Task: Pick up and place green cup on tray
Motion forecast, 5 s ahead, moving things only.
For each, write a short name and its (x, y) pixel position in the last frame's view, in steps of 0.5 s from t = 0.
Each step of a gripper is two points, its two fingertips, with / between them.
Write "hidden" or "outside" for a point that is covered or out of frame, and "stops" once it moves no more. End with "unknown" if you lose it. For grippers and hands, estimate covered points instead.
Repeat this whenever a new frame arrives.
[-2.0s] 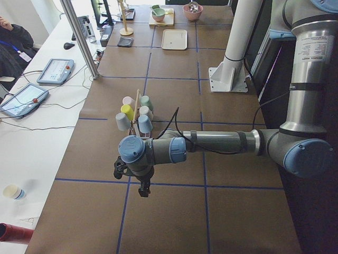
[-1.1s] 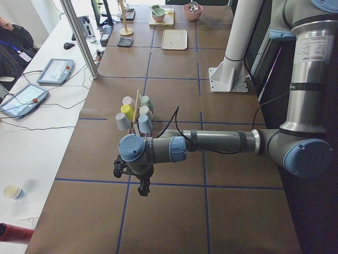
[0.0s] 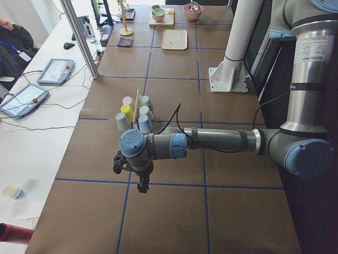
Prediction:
robot's right gripper: (167, 4)/(168, 0) (166, 7)/(167, 3) (166, 15)/(168, 12) (171, 22)/(171, 18) (174, 27)/(175, 23) (176, 29)/(176, 25) (177, 30)/(177, 26) (177, 32)/(178, 27) stops

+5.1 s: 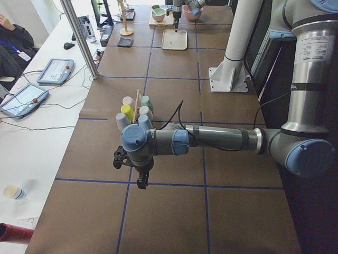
cream rectangular tray: (174, 40) (174, 40) (174, 39) (174, 39) (169, 37) (163, 36) (163, 49) (166, 62) (171, 70) (172, 74) (172, 75)
robot's right gripper: (177, 32)/(178, 29) (177, 32)/(178, 30) (177, 31)/(177, 31) (177, 29)/(177, 29) (175, 26)/(175, 26) (168, 28)/(168, 28) (167, 39)/(167, 39) (170, 52)/(171, 52) (175, 58)/(175, 58) (176, 61)/(176, 61) (175, 62)/(175, 61)

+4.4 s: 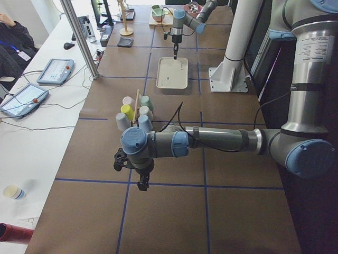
robot's left gripper: (147, 186)/(151, 167) (147, 186)/(151, 167) (142, 181)/(147, 162) (125, 157)/(133, 140) (125, 122)/(138, 111) (131, 102)/(146, 99) (134, 90)/(149, 91) (139, 78)/(153, 88) (146, 75)/(156, 86) (150, 83)/(159, 92) (149, 89)/(157, 98)
robot's right gripper: (176, 60)/(176, 60) (175, 62)/(176, 61) (171, 59)/(172, 56) (162, 45)/(165, 41) (156, 32)/(158, 27) (154, 24)/(155, 18) (156, 17)/(156, 12) (157, 14)/(157, 9) stops

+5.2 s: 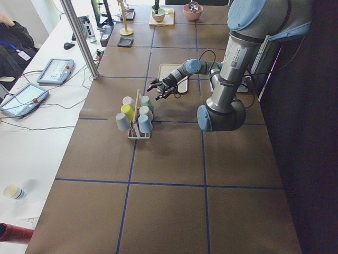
robot's left gripper: (148, 92)/(156, 100) (146, 96)/(154, 104) (143, 98)/(151, 106) (141, 101)/(149, 109) (140, 102)/(147, 109) (140, 102)/(145, 108) (139, 99)/(145, 105) (139, 98)/(145, 104) stops

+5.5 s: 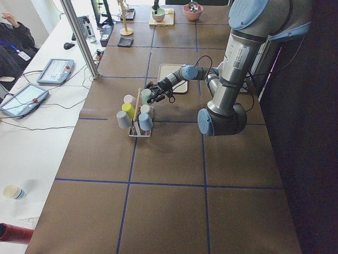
pale green cup: (147, 96) (146, 89) (145, 81) (146, 74) (156, 71) (166, 66) (172, 64) (171, 66) stops
robot's left gripper: (142, 96)/(147, 103) (142, 92)/(147, 98) (141, 87)/(146, 94) (139, 72)/(145, 80) (148, 68)/(156, 77) (160, 68)/(168, 72) (165, 62)/(172, 62) (166, 68)/(172, 66) (168, 73)/(174, 70) stops

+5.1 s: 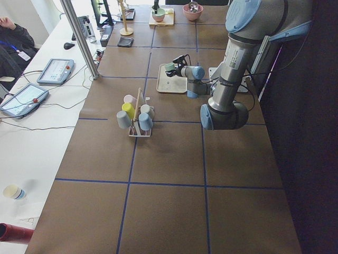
robot's left gripper: (167, 72)/(173, 69) (167, 72)/(173, 68) (167, 72)/(173, 68) (166, 73)/(174, 68) (166, 72)/(174, 67) (164, 66)/(173, 61) (158, 57)/(168, 52) (144, 60)/(154, 53) (125, 82)/(135, 71) (116, 126)/(125, 111) (117, 170)/(126, 154)

